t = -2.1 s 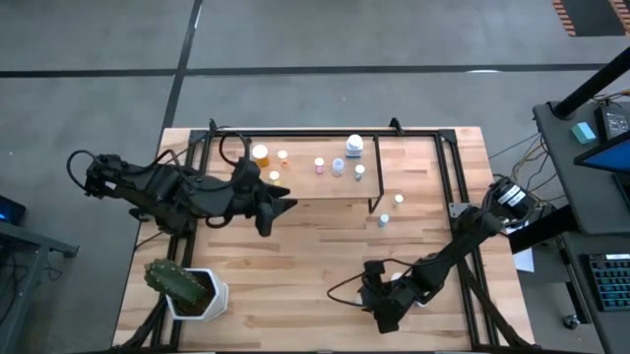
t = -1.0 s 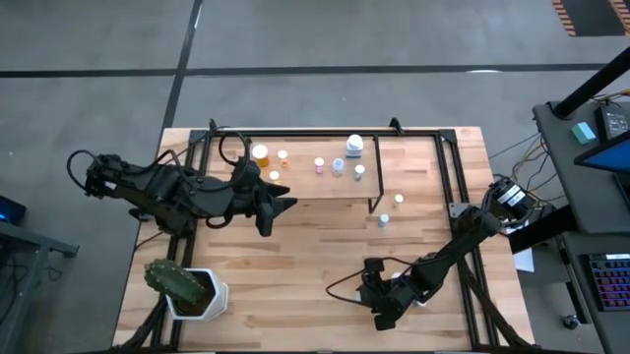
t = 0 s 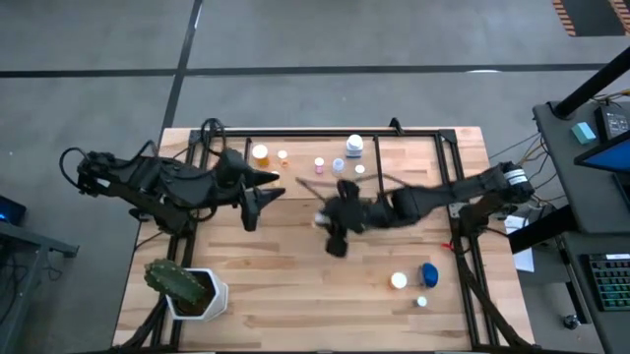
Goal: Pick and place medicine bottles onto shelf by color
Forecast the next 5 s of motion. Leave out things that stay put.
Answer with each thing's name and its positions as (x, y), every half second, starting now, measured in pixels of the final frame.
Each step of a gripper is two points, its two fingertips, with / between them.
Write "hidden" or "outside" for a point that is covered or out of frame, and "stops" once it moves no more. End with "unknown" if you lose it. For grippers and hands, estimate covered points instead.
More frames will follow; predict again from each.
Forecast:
small amber bottle with white cap: (319, 221) (306, 181) hidden hidden hidden (305, 184) stops
robot's left gripper: (280, 178)/(285, 189) (266, 165)/(271, 177) (264, 163)/(269, 176) (264, 162)/(269, 175) (268, 163)/(273, 176) (270, 156)/(275, 170) (270, 156)/(275, 171) (269, 152)/(274, 167) (268, 151)/(274, 165) stops
robot's right gripper: (316, 222)/(318, 215) (305, 181)/(309, 176) (300, 184)/(304, 178) (299, 183)/(306, 173) (321, 207)/(328, 196) (386, 231)/(395, 222) (388, 234)/(393, 224) (383, 226)/(389, 217) (381, 224)/(387, 215) stops

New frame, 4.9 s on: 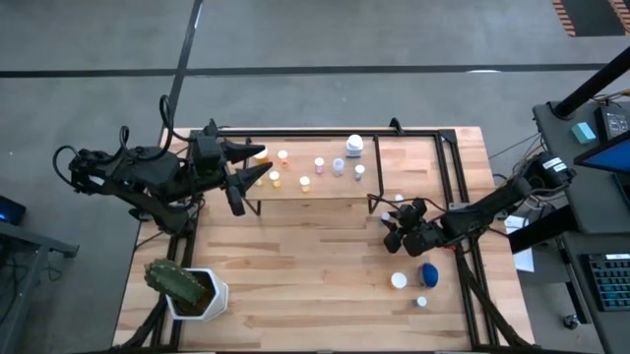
small teal bottle with white cap: (384, 219) (378, 227) (348, 213) (329, 189) stops
robot's right gripper: (381, 220)/(385, 214) (375, 228)/(378, 223) (343, 213)/(347, 208) (326, 184)/(331, 180) (326, 186)/(331, 182) (324, 187)/(329, 183) (322, 185)/(333, 178) (324, 182)/(334, 174) (394, 173)/(406, 169) (405, 188)/(417, 188) (397, 199)/(408, 199)

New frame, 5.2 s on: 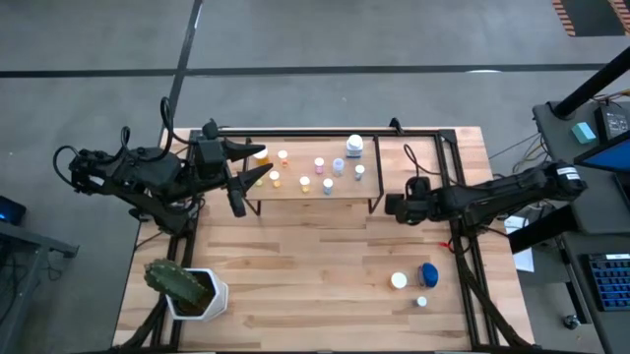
small yellow-green bottle with white cap: hidden hidden hidden hidden hidden (360, 195) (357, 193) (352, 190) (348, 187) (351, 196) (360, 199)
robot's right gripper: (394, 200)/(404, 200) (393, 200)/(404, 200) (392, 200)/(400, 200) (394, 199)/(400, 199) (400, 187)/(406, 186) (377, 190)/(383, 187) (348, 189)/(353, 186) (342, 183)/(348, 179) (343, 186)/(348, 182) (343, 197)/(348, 192) (357, 199)/(361, 194)

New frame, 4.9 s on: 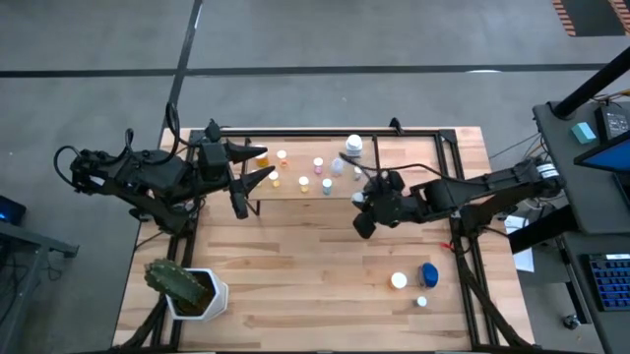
small yellow-green bottle with white cap: (358, 201) (366, 191) stops
robot's left gripper: (269, 150)/(275, 165) (269, 150)/(276, 166) (269, 150)/(276, 165) (269, 150)/(276, 165) (269, 150)/(276, 166) (294, 169)/(298, 185) (366, 205)/(371, 221) (386, 269)/(390, 285) (394, 276)/(397, 292) (399, 268)/(404, 293) (394, 265)/(399, 288)
robot's right gripper: (352, 201)/(356, 196) (361, 190)/(366, 186) (360, 189)/(365, 185) (358, 190)/(366, 183) (357, 187)/(365, 180) (369, 228)/(372, 217) (408, 246)/(408, 234) (425, 251)/(420, 241) stops

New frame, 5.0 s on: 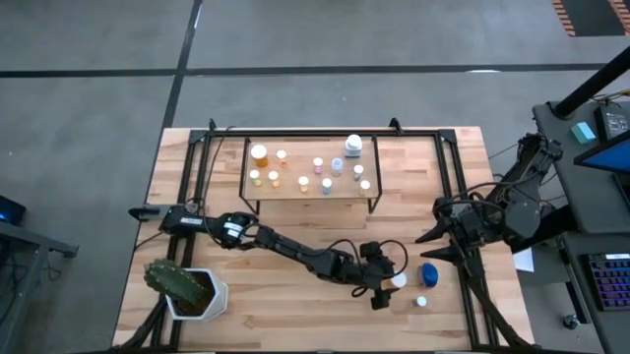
large orange bottle with white cap: (397, 281) (395, 281) (395, 281) (392, 274) (357, 215) (317, 116) (305, 113) (310, 133) (311, 138) (313, 142) (318, 141)
robot's left gripper: (394, 265)/(399, 288) (397, 269)/(400, 287) (397, 272)/(400, 285) (394, 265)/(396, 279) (355, 205)/(360, 220) (319, 110)/(321, 124) (306, 105)/(307, 117) (311, 124)/(311, 135) (312, 127)/(312, 138) (311, 137)/(311, 148) (314, 131)/(316, 141)
robot's right gripper: (421, 254)/(417, 244) (420, 254)/(416, 244) (419, 252)/(415, 242) (429, 242)/(424, 233) (438, 220)/(434, 209) (441, 186)/(440, 175) (442, 159)/(444, 148) (407, 158)/(410, 147) (381, 145)/(384, 135) (373, 146)/(376, 138) (373, 143)/(375, 136)

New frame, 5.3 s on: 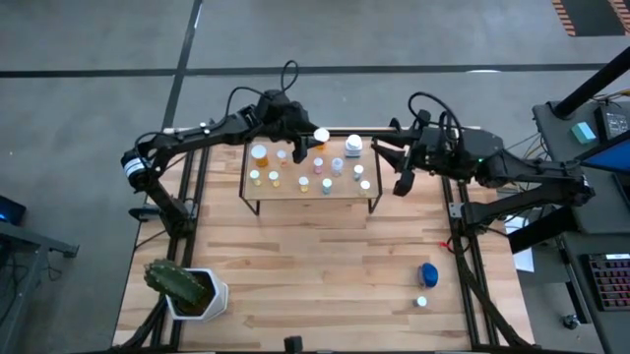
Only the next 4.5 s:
large bottle with blue cap: (426, 275) (426, 275) (426, 275) (426, 275) (426, 275) hidden hidden (426, 275) (419, 270) (392, 241)
robot's left gripper: (320, 131)/(322, 141) (319, 138)/(321, 148) (317, 131)/(320, 145) (313, 115)/(318, 130) (329, 150)/(324, 170) (338, 173)/(331, 193) (337, 170)/(332, 190) (337, 169)/(332, 189) (338, 170)/(334, 190) (348, 198)/(350, 217)
robot's right gripper: (372, 144)/(374, 136) (372, 142)/(374, 135) (372, 142)/(375, 135) (370, 175)/(371, 170) (386, 243)/(386, 239) (427, 267)/(430, 263) (428, 280)/(442, 270) (422, 286)/(438, 277) (424, 283)/(433, 278) (401, 259)/(404, 248)

